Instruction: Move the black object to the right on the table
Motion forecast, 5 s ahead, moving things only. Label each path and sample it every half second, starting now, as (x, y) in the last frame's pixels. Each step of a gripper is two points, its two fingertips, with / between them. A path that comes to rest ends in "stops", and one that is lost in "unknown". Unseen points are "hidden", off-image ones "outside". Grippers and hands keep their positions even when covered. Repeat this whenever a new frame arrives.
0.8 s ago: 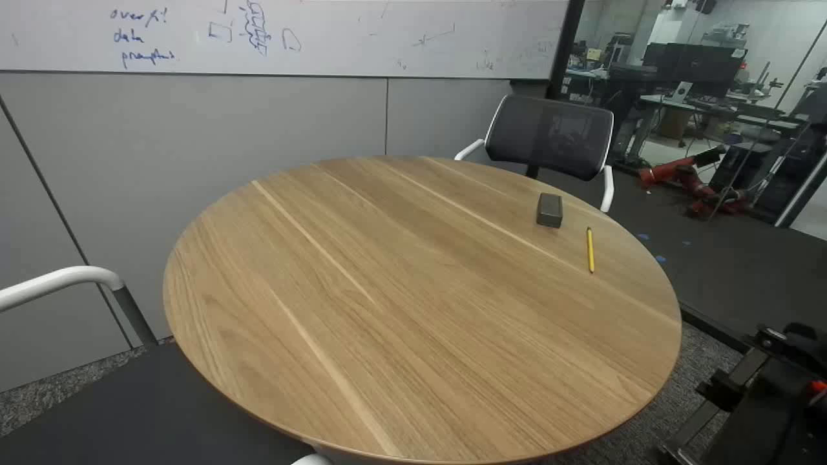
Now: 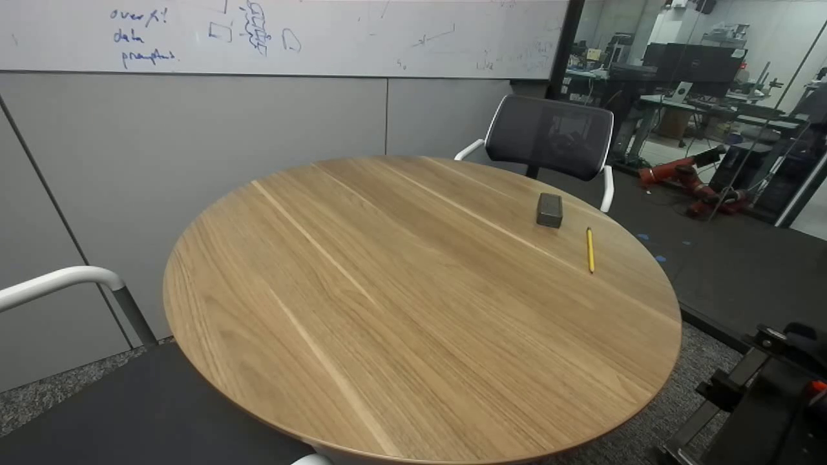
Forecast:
black rectangular block: (549, 211) (549, 211) (549, 211) (549, 211) (549, 211) (549, 211) (549, 211) (551, 210) (547, 203) (498, 169) (433, 200)
gripper: outside outside (767, 56)/(709, 58) (666, 107)/(613, 103) (616, 149)/(571, 138) (593, 182)/(553, 171) (578, 206)/(538, 196) (572, 224)/(535, 215) (564, 222)/(540, 217) (507, 178)/(483, 176) (441, 209)/(415, 212)

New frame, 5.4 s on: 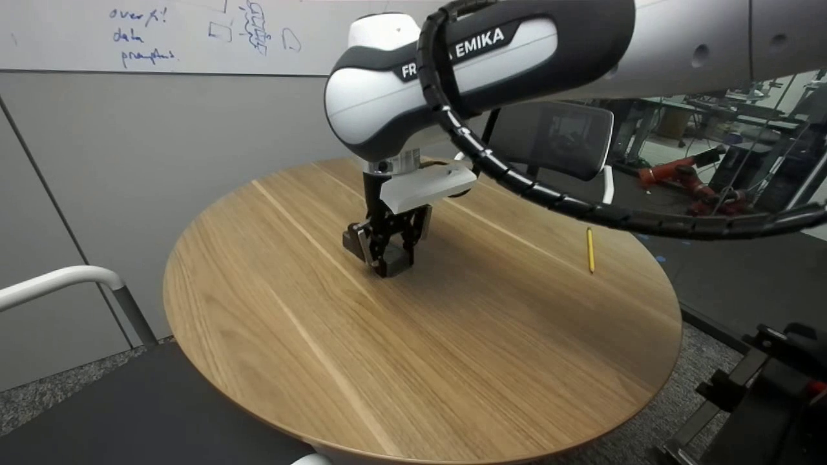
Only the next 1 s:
black rectangular block: (390, 256) (363, 273) (336, 289)
gripper: (408, 261)/(383, 273) (383, 282)/(349, 316) (381, 291)/(339, 338)

